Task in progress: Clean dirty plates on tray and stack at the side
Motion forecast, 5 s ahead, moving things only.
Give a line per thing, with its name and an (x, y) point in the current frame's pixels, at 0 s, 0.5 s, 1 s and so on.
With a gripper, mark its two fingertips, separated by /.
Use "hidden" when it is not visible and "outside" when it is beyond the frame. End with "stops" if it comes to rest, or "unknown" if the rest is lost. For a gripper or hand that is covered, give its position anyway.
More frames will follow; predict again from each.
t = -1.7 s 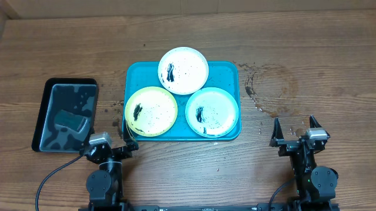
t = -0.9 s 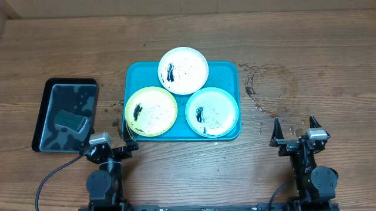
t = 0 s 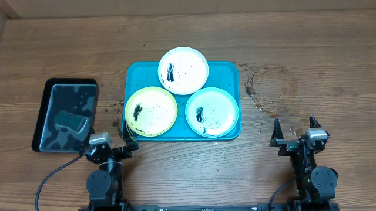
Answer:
robot's left gripper: (92, 128)/(123, 120) (92, 128)/(123, 120) (97, 124)/(127, 118) (87, 114)/(121, 111) (74, 84)/(111, 76) (61, 107)/(87, 86) (54, 121)/(74, 95) (48, 121)/(68, 97) (54, 136)/(72, 114) (66, 139)/(81, 117) (71, 130)/(76, 123)

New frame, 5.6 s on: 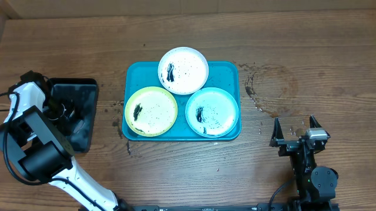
robot's left gripper: (63, 136)/(78, 115) (53, 129)/(68, 107) (60, 118)/(60, 118) (60, 137)/(76, 115) (73, 131)/(75, 128) (64, 135)/(78, 113) (61, 119)/(63, 116) (59, 138)/(75, 116) (77, 135)/(81, 127) (67, 137)/(81, 117) (65, 121)/(67, 117)

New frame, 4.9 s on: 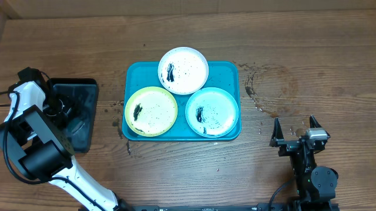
green sponge: (72, 124) (72, 124) (73, 124) (74, 124) (71, 122) (70, 120) (70, 118) (63, 108) (56, 99) (56, 99) (59, 101)
robot's left gripper: (62, 127)/(71, 113) (52, 127)/(67, 106) (55, 119)/(56, 118) (61, 137)/(77, 115) (75, 125)/(76, 124) (68, 134)/(81, 113) (72, 122)/(72, 121) (63, 118)/(63, 118) (50, 101)/(50, 101) (59, 103)/(59, 103) (67, 111)/(67, 110)

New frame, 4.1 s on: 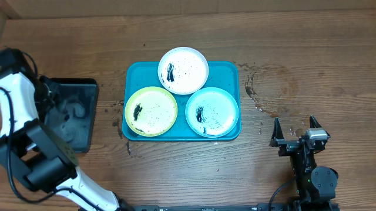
green sponge: (54, 97) (57, 99) (59, 101) (60, 101) (56, 92) (60, 93) (86, 85) (147, 97) (154, 111) stops
robot's left gripper: (54, 103)/(54, 103) (56, 99)/(56, 99) (67, 111)/(67, 111) (69, 114)/(69, 114) (61, 103)/(61, 103) (54, 97)/(55, 97) (107, 74)/(108, 74) (151, 94)/(151, 94) (145, 111)/(158, 108) (132, 86)/(147, 81) (103, 77)/(130, 64)
robot's right gripper: (276, 118)/(310, 116) (276, 118)/(310, 116) (276, 118)/(310, 116) (276, 118)/(310, 116) (276, 118)/(310, 116) (278, 112)/(316, 106) (270, 96)/(308, 77) (241, 58)/(261, 46) (238, 61)/(264, 64) (217, 52)/(232, 52) (189, 71)/(211, 70)

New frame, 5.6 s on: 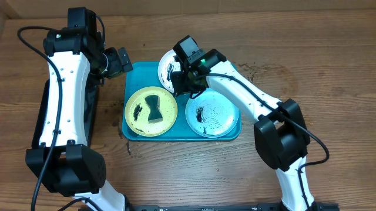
green sponge: (154, 108) (154, 108) (155, 108) (155, 108) (156, 107) (156, 108) (154, 110) (139, 112) (140, 102) (150, 105) (139, 102)
robot's left gripper: (102, 81)/(130, 68) (105, 82)/(133, 70) (111, 81)/(138, 70) (126, 99)/(147, 91) (142, 102)/(155, 97) (148, 105)/(159, 102) (149, 110)/(156, 107) (132, 112)/(132, 112) (136, 99)/(136, 99) (152, 104)/(152, 104) (128, 110)/(128, 110)
robot's right gripper: (176, 92)/(182, 91) (172, 102)/(179, 101) (176, 107)/(180, 107) (177, 107)/(178, 107) stops

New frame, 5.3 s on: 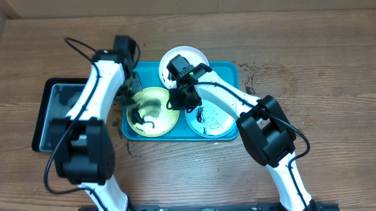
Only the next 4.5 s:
green sponge: (129, 98) (148, 101) (157, 111) (148, 109) (136, 104) (107, 98) (78, 91) (71, 94) (66, 97) (66, 97)
yellow plate: (153, 112) (154, 110) (154, 110) (155, 110) (156, 110) (164, 97) (172, 84) (163, 77) (156, 71) (156, 65)
robot's left gripper: (124, 93)/(124, 93) (146, 89)/(146, 89) (155, 110)/(155, 110) (144, 114)/(145, 114) (129, 100)/(129, 100) (118, 74)/(119, 74) (78, 84)/(79, 84) (61, 91)/(61, 91) stops
robot's right gripper: (178, 109)/(178, 109) (179, 107)/(179, 107) (180, 108)/(180, 108) (180, 108)/(180, 108) (182, 107)/(182, 107) (184, 95)/(184, 95) (195, 76)/(195, 76) (167, 63)/(167, 63) (166, 58)/(166, 58) (164, 54)/(164, 54)

